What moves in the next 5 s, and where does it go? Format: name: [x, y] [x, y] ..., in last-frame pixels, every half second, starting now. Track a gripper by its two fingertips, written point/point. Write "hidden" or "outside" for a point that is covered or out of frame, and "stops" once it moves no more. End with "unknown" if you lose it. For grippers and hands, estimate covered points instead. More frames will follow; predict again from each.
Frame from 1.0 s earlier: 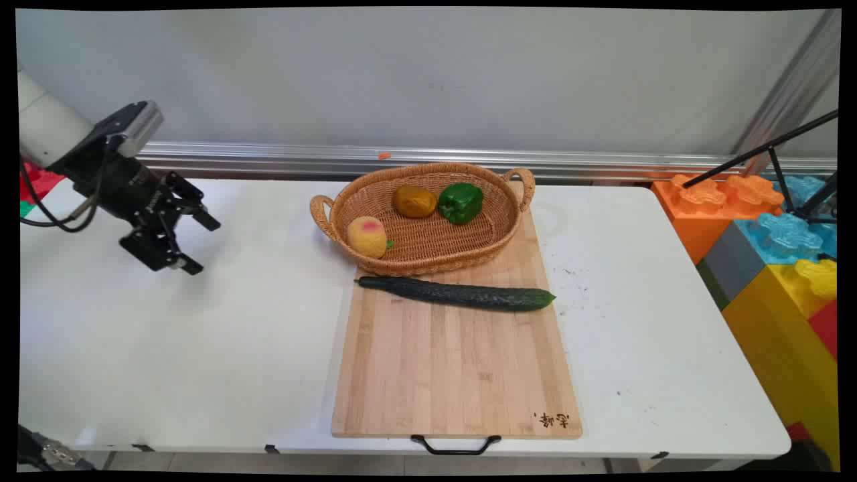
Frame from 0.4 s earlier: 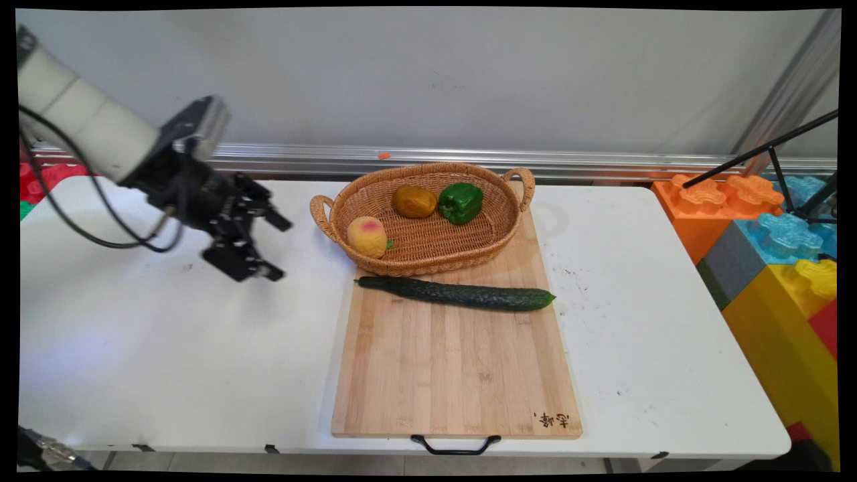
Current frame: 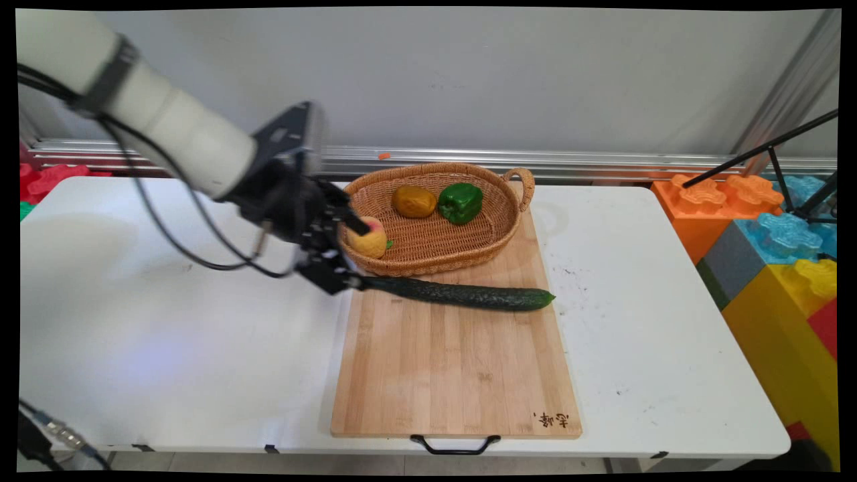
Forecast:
long green cucumber: [457, 293] [457, 293] [457, 293] [457, 293] [457, 294] [458, 296] [458, 293] [457, 283] [453, 202] [430, 171] [415, 205]
black robot gripper: [367, 230]/[362, 284] [440, 238]/[439, 295] [475, 249]/[477, 307] [483, 263]/[486, 317] [487, 275]/[491, 321] [486, 284]/[490, 315] [488, 284]/[490, 308] [491, 271]/[494, 297] [489, 191]/[491, 217] [461, 164]/[463, 188] [448, 190]/[447, 216]

